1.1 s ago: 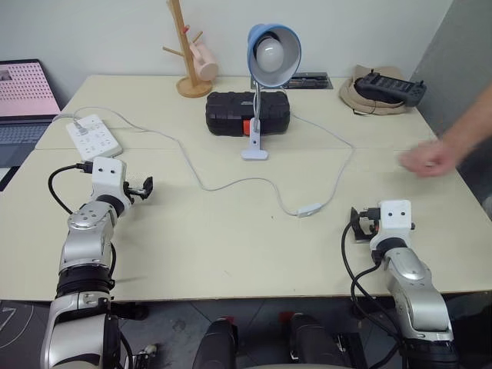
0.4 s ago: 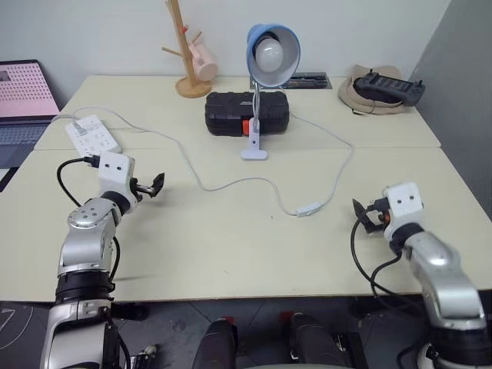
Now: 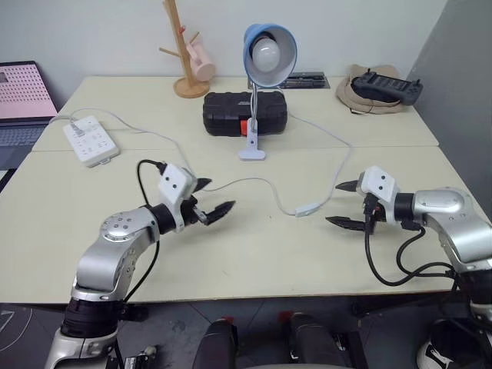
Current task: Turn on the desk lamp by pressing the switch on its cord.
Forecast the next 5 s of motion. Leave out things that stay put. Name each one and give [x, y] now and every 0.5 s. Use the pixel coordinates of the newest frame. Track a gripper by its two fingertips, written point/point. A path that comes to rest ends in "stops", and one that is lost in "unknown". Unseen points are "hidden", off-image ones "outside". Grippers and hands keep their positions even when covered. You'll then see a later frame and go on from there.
white inline cord switch: [309, 210] [309, 210] [302, 213] [300, 193] [299, 178] stops
left gripper: [235, 201]/[212, 181] [258, 238]/[240, 208] [258, 238]/[241, 209] [264, 222]/[247, 204] [276, 200]/[261, 193] [297, 177]/[291, 176] [298, 172]/[293, 174] [298, 173]/[293, 175] [299, 175]/[294, 177] [298, 174]/[294, 179] [288, 170]/[284, 183]
right gripper: [325, 218]/[335, 187] [313, 223]/[315, 192] [311, 216]/[311, 208] [308, 200]/[311, 195] [307, 188]/[311, 185] [307, 187]/[310, 186] stops

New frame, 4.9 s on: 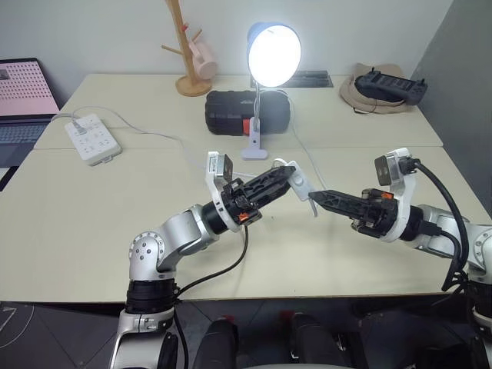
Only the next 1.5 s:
white inline cord switch: [299, 181] [296, 161] [287, 176] [288, 195]
left gripper: [295, 168]/[291, 180] [258, 180]/[254, 194] [235, 204]/[220, 184] [224, 206]/[208, 181]
right gripper: [308, 194]/[312, 194] [304, 175]/[308, 173] [294, 183]/[297, 178] [296, 197]/[305, 175]

